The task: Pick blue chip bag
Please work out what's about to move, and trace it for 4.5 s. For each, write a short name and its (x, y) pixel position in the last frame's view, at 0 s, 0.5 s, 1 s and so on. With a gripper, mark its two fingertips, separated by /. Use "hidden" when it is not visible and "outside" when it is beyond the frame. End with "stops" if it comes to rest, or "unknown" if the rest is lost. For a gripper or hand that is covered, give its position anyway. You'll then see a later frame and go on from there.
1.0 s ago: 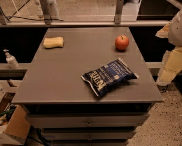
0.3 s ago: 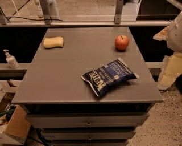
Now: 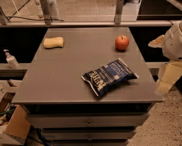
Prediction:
blue chip bag: (109, 77) (109, 77) (109, 77) (109, 77) (109, 77) (109, 77) (109, 77) (109, 76) (111, 73) (114, 68)
robot gripper: (149, 45)/(158, 94) (137, 56)/(149, 101) (124, 66)/(137, 107) (120, 63)/(133, 104) (116, 60)/(129, 101) (112, 59)/(125, 98) (109, 61)/(121, 96) (110, 65)/(116, 84) (113, 65)/(115, 78) (118, 59)/(119, 73)

